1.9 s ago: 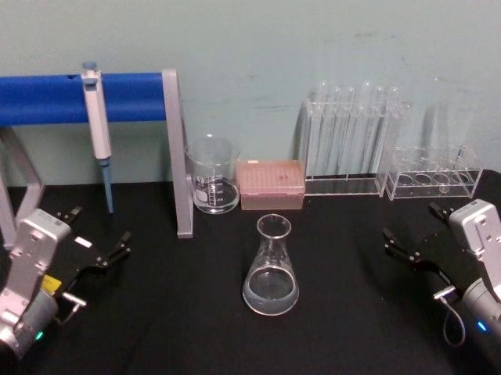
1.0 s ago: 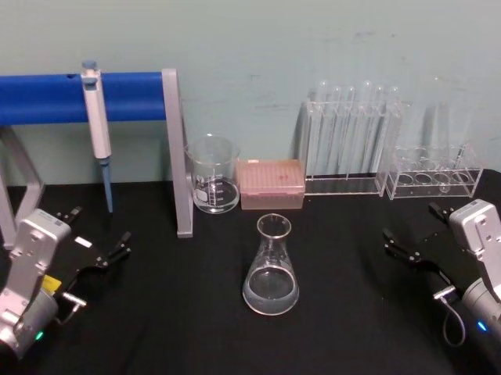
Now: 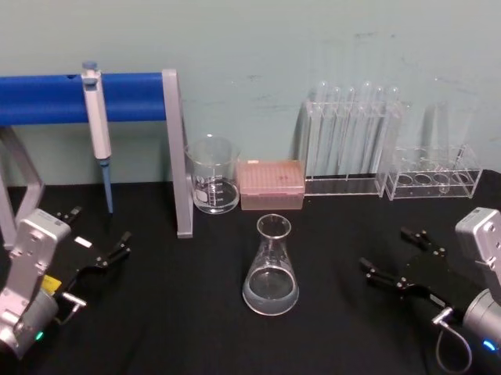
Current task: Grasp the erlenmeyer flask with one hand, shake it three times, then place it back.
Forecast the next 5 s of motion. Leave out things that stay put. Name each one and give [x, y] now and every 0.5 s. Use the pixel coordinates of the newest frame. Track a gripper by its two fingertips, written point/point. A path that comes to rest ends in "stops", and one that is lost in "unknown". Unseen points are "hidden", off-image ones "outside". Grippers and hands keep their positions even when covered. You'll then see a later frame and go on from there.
robot's right gripper: [363, 262]/[401, 232] [322, 273]/[354, 236] [296, 267]/[323, 231] [279, 258]/[305, 222] [265, 251]/[290, 215] [259, 251]/[283, 215] [254, 252]/[278, 217] [255, 252]/[278, 216] [255, 251]/[278, 217] [259, 244]/[273, 223] [261, 241]/[272, 226]

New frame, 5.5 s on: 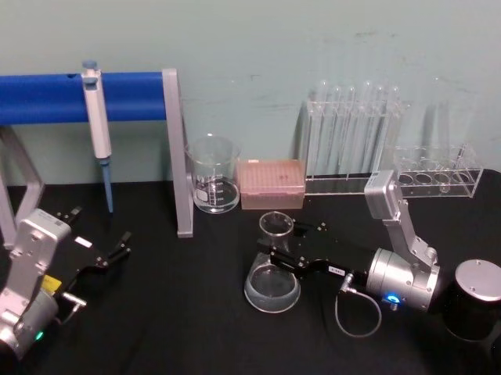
glass erlenmeyer flask: [273, 266] [289, 242] [306, 218] [318, 203] [325, 203] [331, 203] [314, 209] [273, 236] [255, 252] [271, 240] [333, 213]
robot's right gripper: [261, 242]/[272, 226] [269, 229]/[281, 215] [292, 192]/[308, 179] [324, 164]/[342, 155] [330, 169]/[349, 160] [327, 171]/[345, 162] [307, 179]/[325, 168] [262, 209]/[277, 193] [244, 225]/[258, 207] [261, 210]/[276, 194] [321, 177]/[340, 166]

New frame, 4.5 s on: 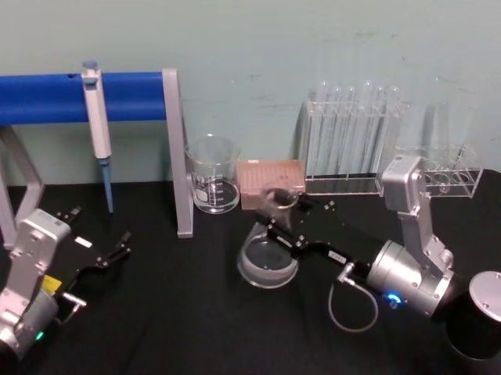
glass erlenmeyer flask: [271, 240] [333, 213] [385, 199] [391, 199] [335, 215] [280, 239] [266, 243] [293, 223] [330, 206] [361, 198] [315, 211]
robot's right gripper: [261, 210]/[276, 194] [321, 177]/[340, 166] [392, 164]/[413, 158] [390, 166]/[410, 159] [327, 181]/[345, 170] [265, 212]/[280, 196] [252, 219]/[265, 202] [277, 196]/[292, 182] [347, 169]/[365, 160] [356, 167]/[375, 159] [306, 182]/[323, 170]

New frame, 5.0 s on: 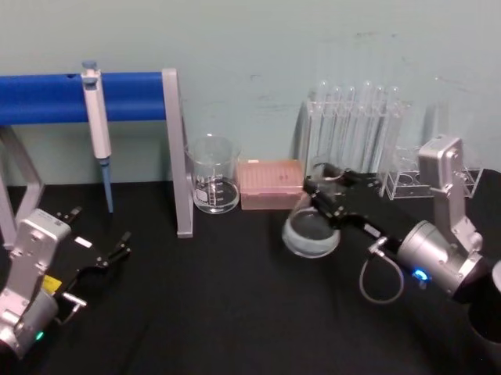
glass erlenmeyer flask: [315, 211] [291, 225] [266, 239] [261, 242] [262, 242] [262, 245] [261, 251] [259, 261] [258, 265] [257, 269] [257, 270]
robot's right gripper: [306, 182]/[323, 170] [257, 212]/[271, 195] [251, 215]/[265, 198] [250, 215]/[264, 199] [252, 213]/[265, 198] [251, 217]/[264, 202] [249, 224]/[262, 208] [247, 235]/[259, 220] [245, 240]/[257, 224] [243, 244]/[255, 228] [243, 245]/[254, 229]

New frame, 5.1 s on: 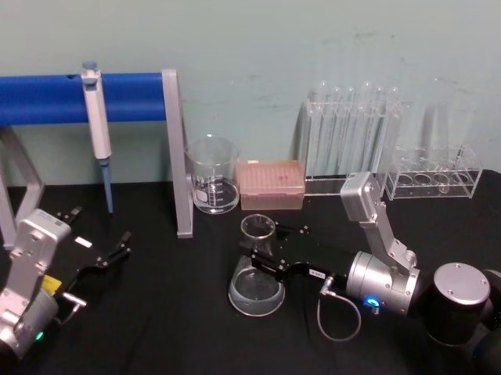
robot's right gripper: [243, 245]/[255, 229] [243, 246]/[255, 230] [243, 246]/[255, 230] [242, 250]/[257, 230] [237, 257]/[262, 222] [237, 256]/[263, 221] [241, 261]/[266, 224] [276, 268]/[301, 231] [328, 218]/[364, 196] [327, 208]/[365, 190] [323, 210]/[360, 192]

